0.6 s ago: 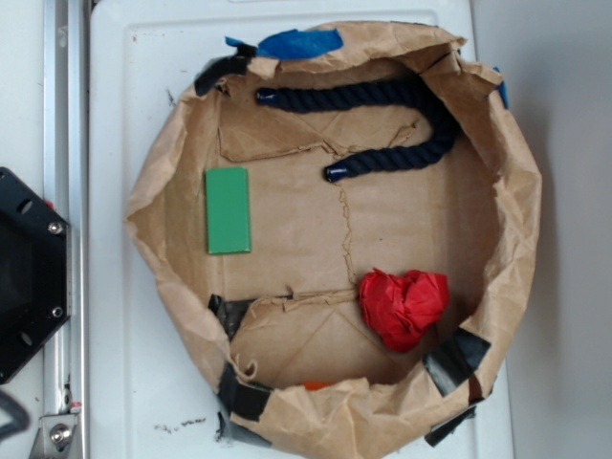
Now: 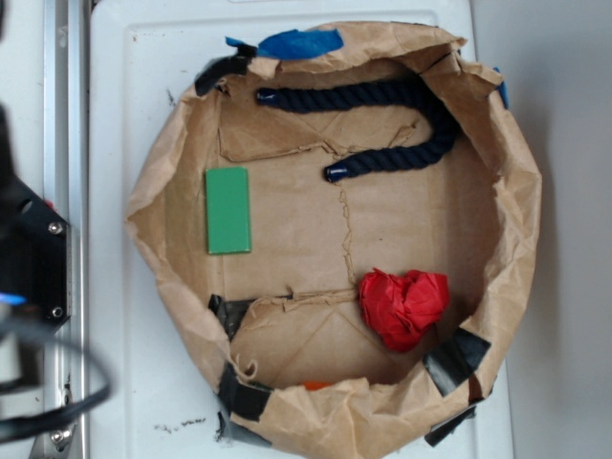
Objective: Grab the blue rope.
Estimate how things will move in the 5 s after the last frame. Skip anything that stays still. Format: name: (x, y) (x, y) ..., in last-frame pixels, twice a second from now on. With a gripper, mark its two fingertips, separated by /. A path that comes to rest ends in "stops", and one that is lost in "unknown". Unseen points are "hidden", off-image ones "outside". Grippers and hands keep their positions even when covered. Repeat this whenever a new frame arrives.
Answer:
black robot gripper: outside outside (330, 191)/(298, 120) (342, 205)/(311, 133) (362, 228)/(333, 155) (374, 252)/(347, 178) (355, 256)/(332, 183) (364, 223)/(342, 151) (390, 189)/(367, 119) (390, 202)/(368, 133) (388, 207)/(369, 138)

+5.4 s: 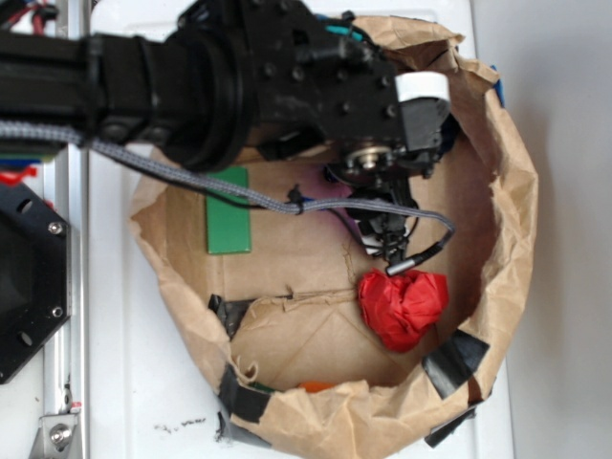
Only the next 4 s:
dark blue rope: (379, 122) (379, 122) (379, 122) (379, 122) (379, 123) (379, 123) (379, 123) (354, 167) (363, 223)
black robot gripper: (371, 210)/(354, 142) (356, 209)/(339, 140) (367, 200)/(351, 132) (381, 191)/(364, 127) (386, 183)/(373, 133) (388, 175)/(379, 142) (388, 170)/(382, 148) (363, 217)/(357, 193) (374, 278)/(367, 251)

